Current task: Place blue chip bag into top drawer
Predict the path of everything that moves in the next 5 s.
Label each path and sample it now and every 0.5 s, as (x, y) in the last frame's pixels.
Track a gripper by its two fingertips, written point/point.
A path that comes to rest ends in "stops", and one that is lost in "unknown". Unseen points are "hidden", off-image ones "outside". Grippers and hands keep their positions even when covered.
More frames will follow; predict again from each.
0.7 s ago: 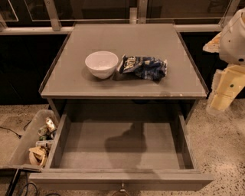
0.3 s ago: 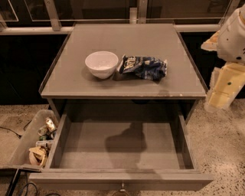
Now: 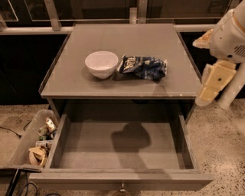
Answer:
blue chip bag: (143, 68) (143, 68) (143, 68) (143, 68) (143, 68) (143, 68) (143, 69) (143, 70) (145, 69) (149, 67) (156, 71)
robot gripper with yellow fingers: (201, 103)/(193, 44) (187, 93)/(183, 41) (184, 90)/(180, 40) (170, 89)/(169, 44) (156, 88)/(158, 48) (147, 87)/(151, 51) (146, 84)/(149, 55) (145, 78)/(148, 61) (147, 74)/(149, 61) (150, 72)/(153, 60) (157, 76)/(160, 62)

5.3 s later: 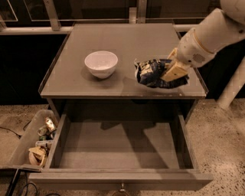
blue chip bag: (161, 73) (161, 89) (162, 105) (160, 117) (150, 123) (143, 128) (137, 131) (133, 133) (131, 134) (130, 135) (128, 138)
robot gripper with yellow fingers: (162, 79)/(165, 65) (163, 95)/(167, 80) (164, 110)/(169, 96) (162, 123)/(168, 108) (153, 130)/(158, 116) (146, 134)/(151, 121) (140, 137)/(145, 125) (136, 139)/(141, 128) (133, 140)/(139, 129) (132, 141)/(139, 128) (129, 145)/(139, 126)

